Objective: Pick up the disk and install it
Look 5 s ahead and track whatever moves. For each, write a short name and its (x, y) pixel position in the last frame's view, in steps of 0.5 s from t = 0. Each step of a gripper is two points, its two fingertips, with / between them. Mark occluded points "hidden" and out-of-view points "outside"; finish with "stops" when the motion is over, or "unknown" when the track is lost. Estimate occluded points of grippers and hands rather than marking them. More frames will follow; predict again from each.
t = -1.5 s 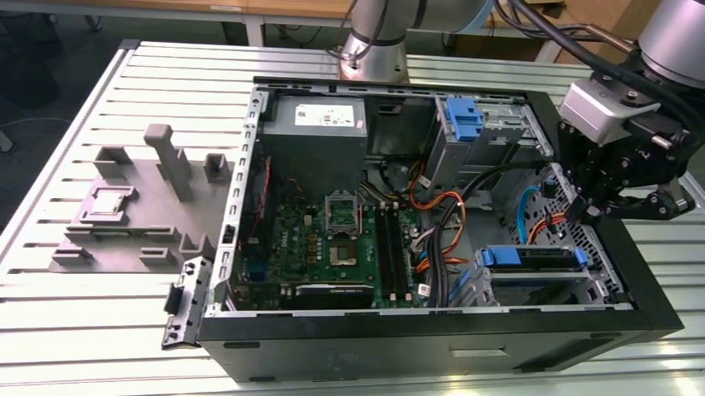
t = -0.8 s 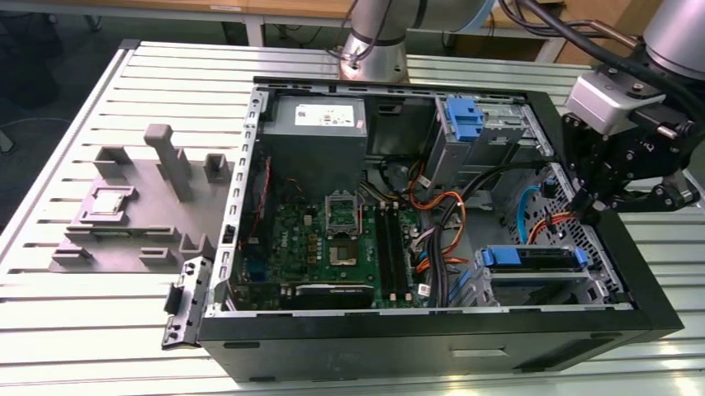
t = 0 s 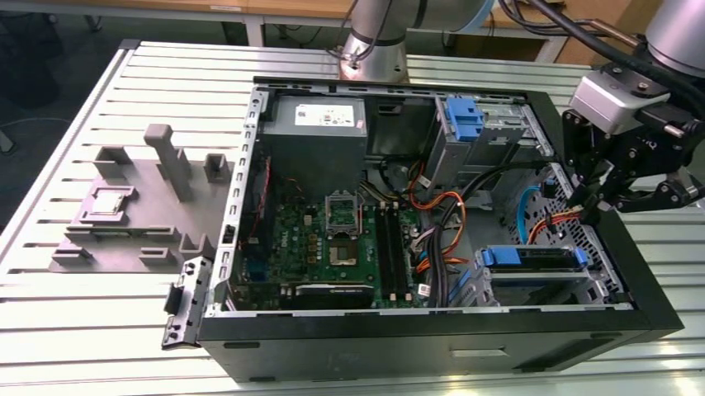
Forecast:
black robot gripper: (569, 204)/(585, 215) (571, 203)/(587, 214) (573, 202)/(589, 213) (575, 201)/(591, 212) (577, 201)/(593, 211) (579, 202)/(595, 211) stops

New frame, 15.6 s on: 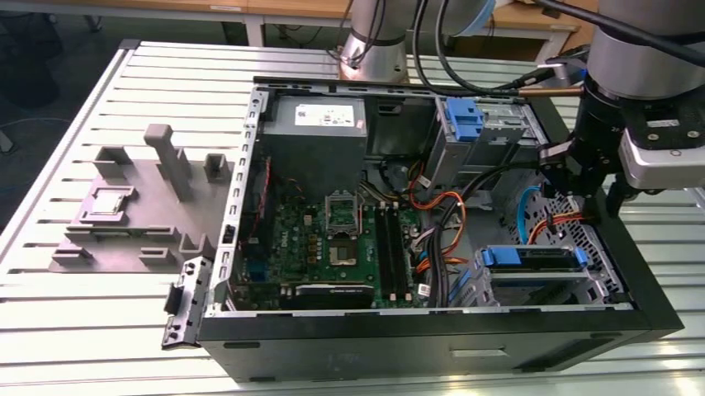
black robot gripper: (584, 212)/(609, 218) (592, 217)/(600, 220) (592, 218)/(600, 221) (595, 217)/(603, 221) (598, 218)/(606, 221) (598, 222)/(606, 225) (599, 226)/(607, 229) (598, 228)/(607, 230) (596, 229)/(605, 231) (592, 226)/(601, 229) (589, 224)/(598, 227)

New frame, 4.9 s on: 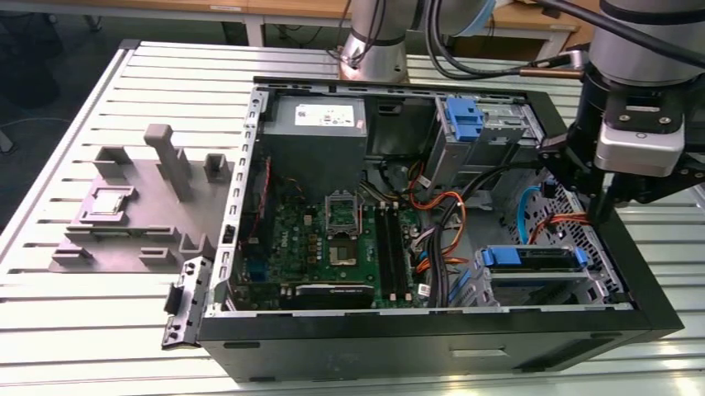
black robot gripper: (589, 224)/(598, 227) (588, 223)/(597, 227) (585, 224)/(594, 228) (583, 224)/(592, 228) (581, 225)/(590, 228) (580, 226)/(588, 229) (579, 227)/(587, 231) (577, 228)/(585, 232) (576, 230)/(584, 234) (575, 232)/(583, 237) (575, 235)/(581, 239)

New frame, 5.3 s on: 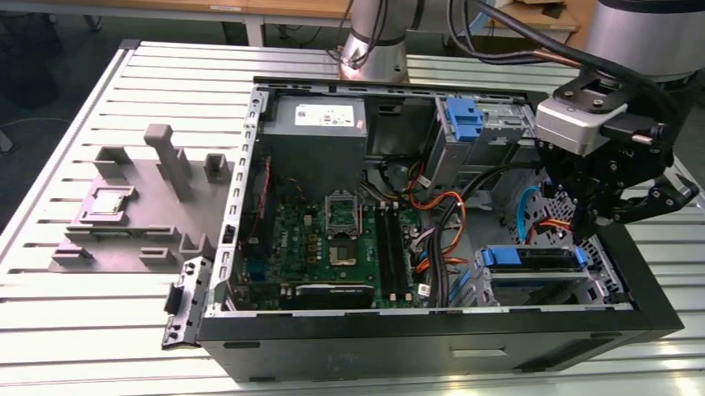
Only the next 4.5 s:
black robot gripper: (574, 236)/(580, 241) (572, 239)/(578, 243) (570, 240)/(577, 245) (569, 241)/(576, 245) (566, 243)/(573, 247) (563, 244)/(569, 248) (560, 244)/(565, 248) (556, 243)/(562, 247) stops

